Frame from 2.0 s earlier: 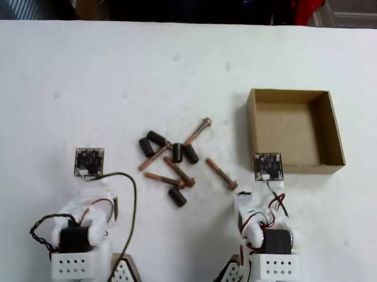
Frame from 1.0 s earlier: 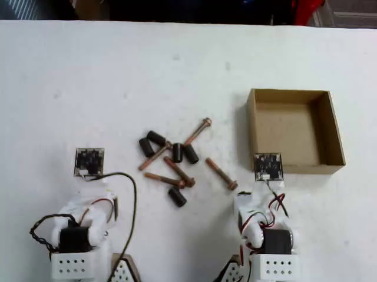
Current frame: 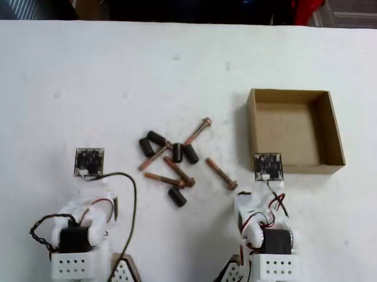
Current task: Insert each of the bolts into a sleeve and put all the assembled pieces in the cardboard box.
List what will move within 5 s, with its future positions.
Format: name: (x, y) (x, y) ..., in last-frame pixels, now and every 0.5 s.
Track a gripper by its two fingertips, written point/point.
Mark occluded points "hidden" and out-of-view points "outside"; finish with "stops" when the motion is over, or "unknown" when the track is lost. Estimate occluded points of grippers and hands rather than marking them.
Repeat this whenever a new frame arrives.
right gripper: (247, 194)/(252, 194) (244, 193)/(250, 193) (242, 175)/(247, 175) (240, 173)/(245, 172) (244, 171)/(249, 169) (241, 151)/(247, 149) (204, 147)/(213, 142) (188, 152)/(202, 143) (182, 155)/(199, 146) (183, 157)/(197, 149) (191, 153)/(200, 147)

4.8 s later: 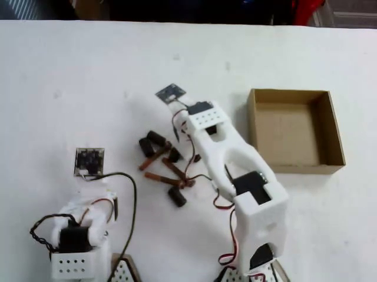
black sleeve: (192, 153) hidden hidden hidden hidden hidden (223, 159) (231, 154) (241, 148) (252, 142) (274, 139)
left gripper: (103, 193)/(108, 193) (103, 193)/(108, 193) (103, 193)/(108, 193) (103, 193)/(108, 193) (103, 193)/(108, 193) (103, 193)/(108, 193) (99, 193)/(104, 194) (111, 176)/(116, 177) (127, 154)/(132, 157) (144, 133)/(148, 136) (176, 122)/(181, 127)
right gripper: (187, 156)/(197, 150) (196, 150)/(206, 143) (204, 143)/(214, 136) (210, 151)/(220, 144) (214, 162)/(225, 156) (212, 167)/(222, 161) (216, 162)/(227, 157) (225, 155)/(237, 151) (235, 147)/(247, 145) (245, 140)/(258, 139) (267, 136)/(281, 137)

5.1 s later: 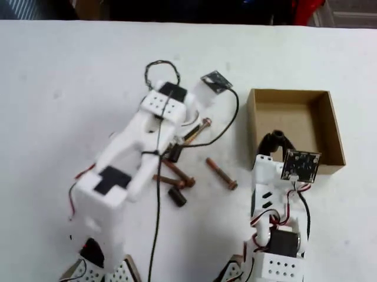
black sleeve: (276, 139) (276, 140) (276, 140) (276, 140) (276, 140) (276, 140) (274, 141) (271, 141) (269, 141) (252, 142) (234, 143)
left gripper: (182, 120)/(187, 125) (193, 116)/(201, 126) (195, 118)/(203, 128) (197, 121)/(205, 131) (199, 123)/(207, 133) (199, 125)/(205, 130) (198, 120)/(203, 125) (196, 115)/(201, 120) (194, 110)/(199, 115) (170, 121)/(175, 126) (146, 132)/(150, 137)
right gripper: (270, 136)/(283, 137) (269, 137)/(282, 139) (269, 137)/(282, 139) (269, 137)/(282, 139) (269, 137)/(282, 139) (269, 137)/(282, 139) (267, 137)/(280, 139) (264, 138)/(278, 139) (262, 138)/(276, 139) (245, 139)/(258, 139) (227, 141)/(241, 139)

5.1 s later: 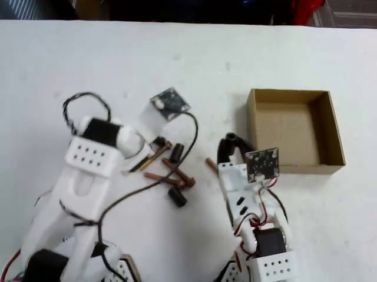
black sleeve: (231, 143) (196, 155) (184, 149) (184, 149) (184, 149) (188, 148) (190, 145) (188, 144) stops
copper-coloured bolt: hidden hidden hidden (128, 107) (134, 91) (169, 102) (183, 105) (184, 105) (184, 106) (182, 108) (181, 114)
left gripper: (141, 134)/(145, 139) (128, 142)/(133, 147) (125, 130)/(131, 133) (123, 105)/(131, 108) (128, 88)/(139, 89) (164, 98)/(175, 100) (178, 100)/(190, 103) (179, 100)/(191, 103) (180, 102)/(192, 104) (177, 102)/(189, 105) (176, 108)/(188, 110)
right gripper: (224, 141)/(237, 139) (189, 154)/(202, 149) (177, 147)/(190, 142) (177, 147)/(190, 142) (177, 147)/(190, 142) (181, 145)/(194, 139) (183, 142)/(196, 137) (182, 141)/(195, 136) stops

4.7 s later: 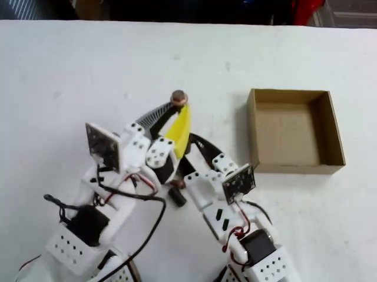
black sleeve: (186, 145) (185, 145) (185, 145) (184, 145) (184, 145) (184, 145) (187, 145) (200, 146) (213, 146) (236, 142) (260, 135)
copper-coloured bolt: (180, 109) (182, 118) (182, 126) (182, 132) (182, 133) (183, 140) (186, 145) (199, 145) (212, 146) (236, 141) (266, 129)
left gripper: (175, 103)/(187, 105) (177, 112)/(188, 114) (178, 120)/(189, 123) (177, 126)/(188, 128) (177, 126)/(194, 130) (175, 126)/(206, 136) (169, 127)/(203, 142) (149, 130)/(172, 139) (129, 133)/(141, 136) (118, 142)/(123, 141) (117, 154)/(122, 153)
right gripper: (179, 142)/(192, 136) (179, 142)/(192, 137) (179, 143)/(192, 137) (178, 143)/(191, 137) (178, 143)/(191, 137) (178, 143)/(191, 137) (181, 143)/(194, 138) (194, 144)/(207, 139) (207, 144)/(220, 140) (230, 139)/(244, 136) (260, 126)/(274, 125)

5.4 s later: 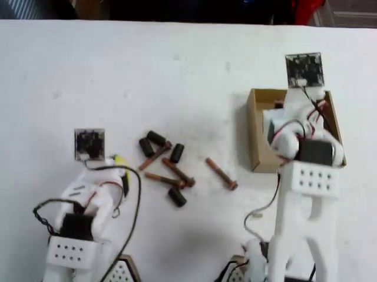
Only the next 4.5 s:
copper-coloured bolt: (279, 119) (277, 127) (275, 135) (274, 139) (268, 141) hidden hidden (260, 140) stops
left gripper: (112, 156)/(117, 156) (112, 157)/(117, 156) (112, 157)/(117, 157) (112, 157)/(117, 157) (112, 157)/(117, 157) (110, 158)/(115, 157) (106, 167)/(111, 167) (75, 173)/(81, 170) (68, 176)/(73, 173) (67, 176)/(72, 173)
right gripper: (273, 115)/(287, 116) (272, 122)/(284, 123) (271, 128)/(282, 130) (267, 132)/(282, 133) (267, 127)/(285, 127) (252, 110)/(269, 106) (197, 146)/(211, 136) (173, 190)/(186, 179) (173, 200)/(184, 187) (171, 202)/(183, 190)

